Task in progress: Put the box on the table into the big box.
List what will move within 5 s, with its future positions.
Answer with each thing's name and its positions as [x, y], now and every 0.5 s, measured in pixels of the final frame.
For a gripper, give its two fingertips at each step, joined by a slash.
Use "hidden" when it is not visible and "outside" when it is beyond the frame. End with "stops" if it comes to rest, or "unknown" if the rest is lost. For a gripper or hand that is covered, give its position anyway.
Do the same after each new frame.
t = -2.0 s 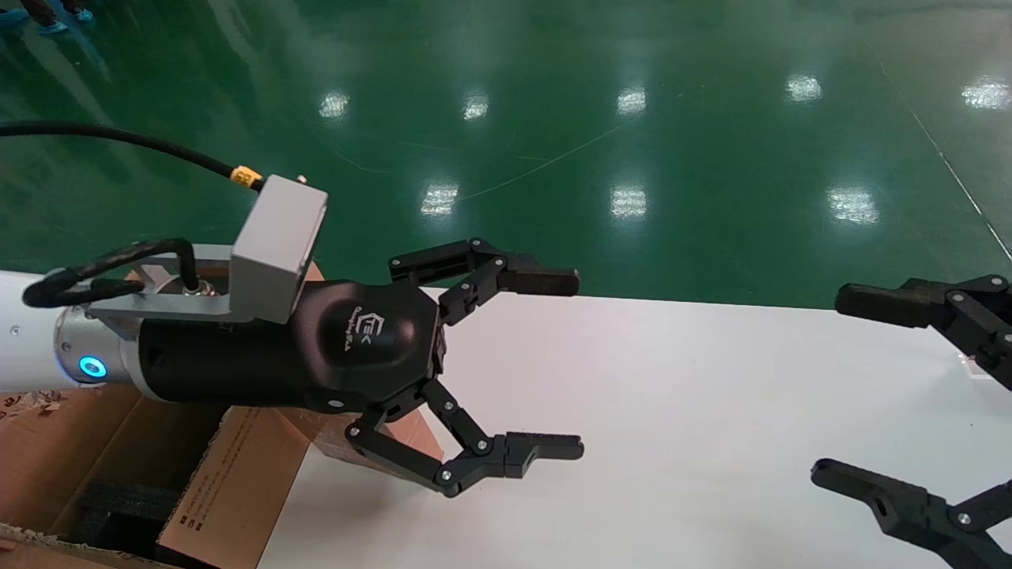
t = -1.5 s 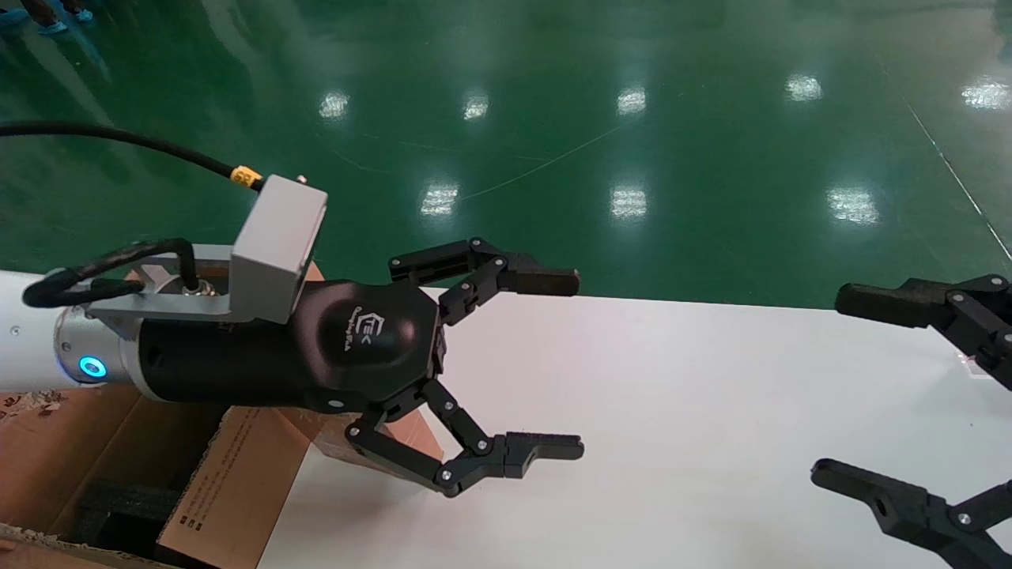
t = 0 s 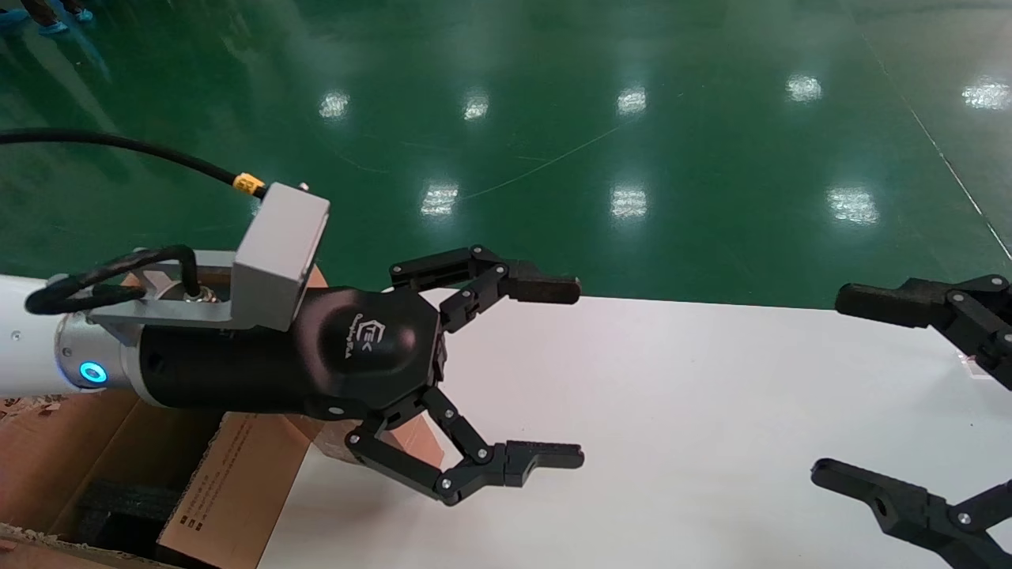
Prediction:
small brown cardboard box: [361, 414] [361, 414] [361, 414] [361, 414] [361, 414] [361, 414] [359, 414] [353, 413] [342, 396] [306, 314] [270, 232]
left gripper: [579, 291]/[582, 457] [551, 315]/[553, 464] [523, 338]/[523, 471] [421, 332]/[423, 439] [351, 326]/[354, 416] [344, 329]/[343, 416] [349, 343]/[348, 423] [347, 351]/[351, 416] [337, 342]/[346, 394] [289, 266]/[305, 308] [240, 190]/[264, 223]
right gripper: [837, 299]/[813, 471] [837, 299]/[813, 471] [837, 299]/[813, 471] [837, 299]/[813, 471] [837, 299]/[813, 471] [837, 299]/[813, 471] [830, 304]/[808, 461] [814, 317]/[796, 435] [801, 330]/[786, 411] [797, 347]/[788, 393] [794, 364]/[791, 375]

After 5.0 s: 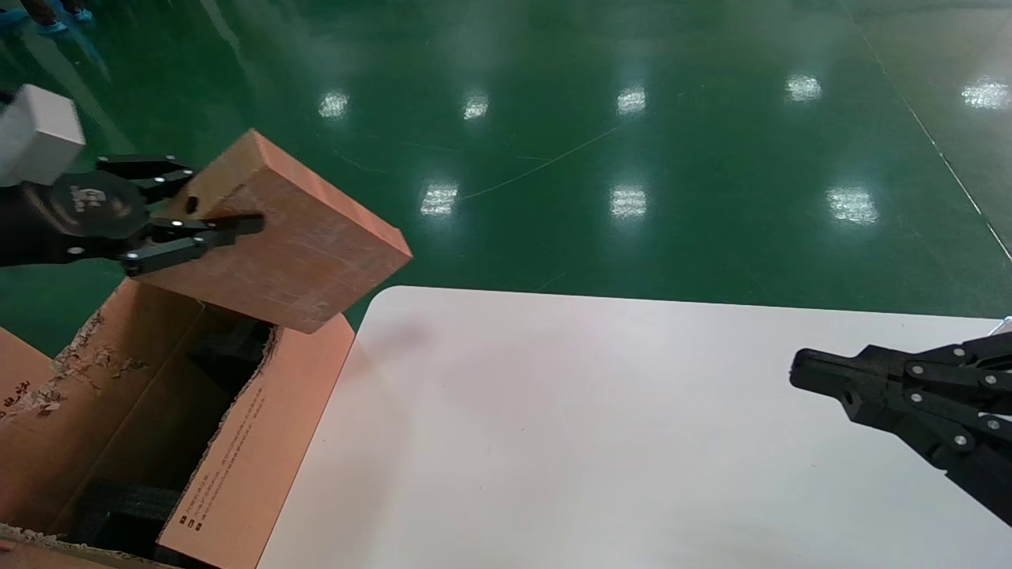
small brown cardboard box: [270, 232] [147, 239] [130, 328] [115, 366] [101, 390] [95, 394] [109, 395] [105, 400] [102, 405] [102, 410] [108, 414]
left gripper: [240, 190]/[264, 223] [107, 185]/[141, 224] [94, 285]/[126, 307] [82, 324]/[113, 342] [70, 348]/[100, 364] [65, 351]/[95, 368] [84, 352]/[114, 370] [80, 359]/[109, 375] [75, 365]/[104, 380] [76, 371]/[105, 385] [85, 378]/[113, 392]
right gripper: [794, 364]/[791, 375] [794, 364]/[791, 375] [794, 364]/[791, 375] [801, 342]/[791, 399] [810, 316]/[791, 430] [830, 302]/[806, 463] [837, 299]/[813, 471] stops

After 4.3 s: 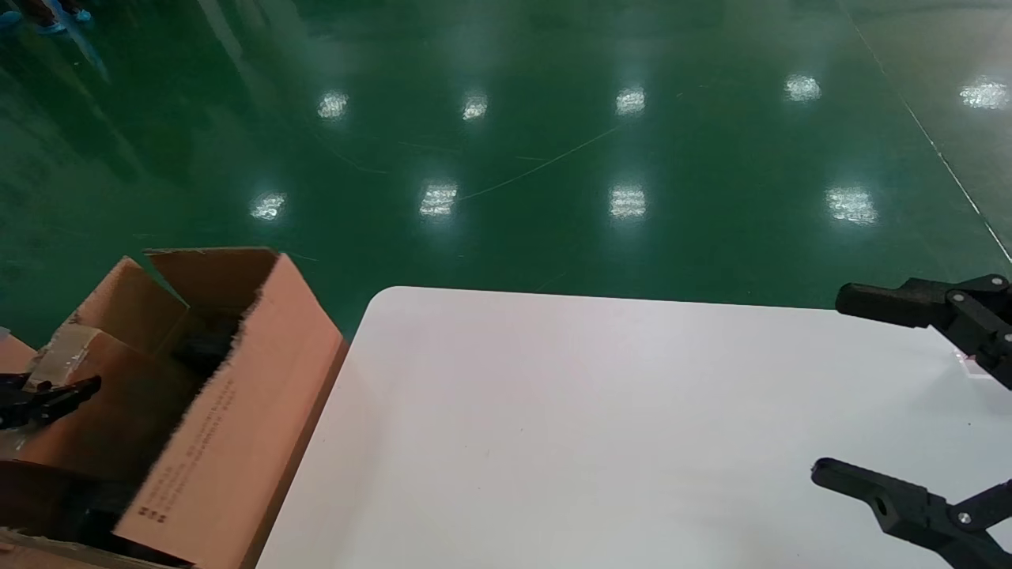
small brown cardboard box: [100, 408] [105, 413] [111, 417] [117, 422] [126, 419] [141, 417] [143, 418] [149, 420] [161, 423] [175, 426] [188, 425]
left gripper: [73, 368]/[101, 382] [81, 375]/[110, 389] [90, 382]/[118, 396] [98, 389]/[126, 403] [102, 390]/[130, 407] [114, 384]/[144, 407] [126, 380]/[161, 409] [142, 389]/[177, 421] [176, 344]/[217, 379] [213, 285]/[262, 324] [256, 239]/[310, 280]

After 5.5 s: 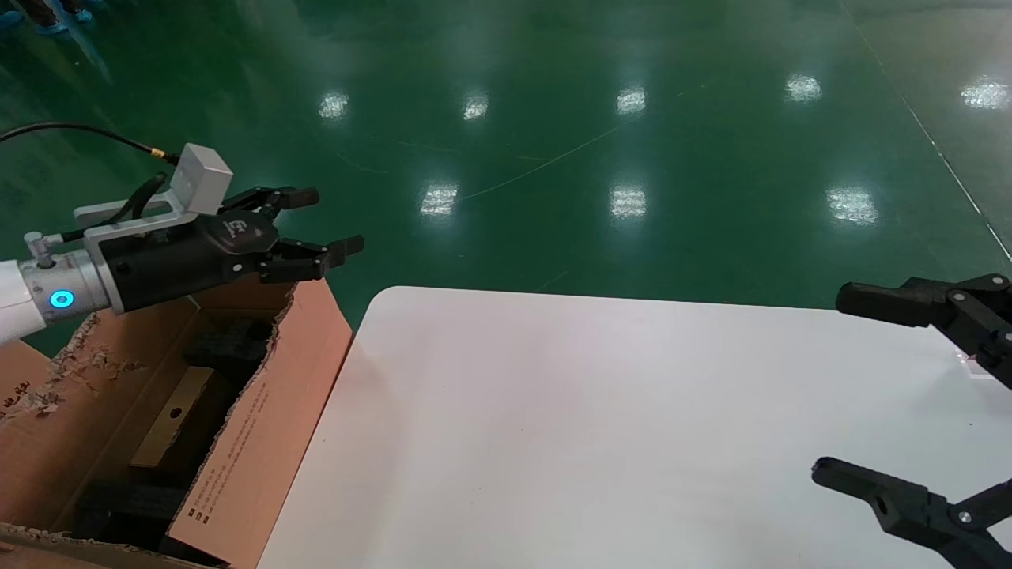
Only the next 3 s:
left gripper: [318, 196]/[364, 243] [392, 166]/[428, 228] [462, 212]/[486, 315] [531, 259]/[544, 401] [586, 294]/[589, 468] [580, 287]/[585, 455] [577, 283]/[582, 447]

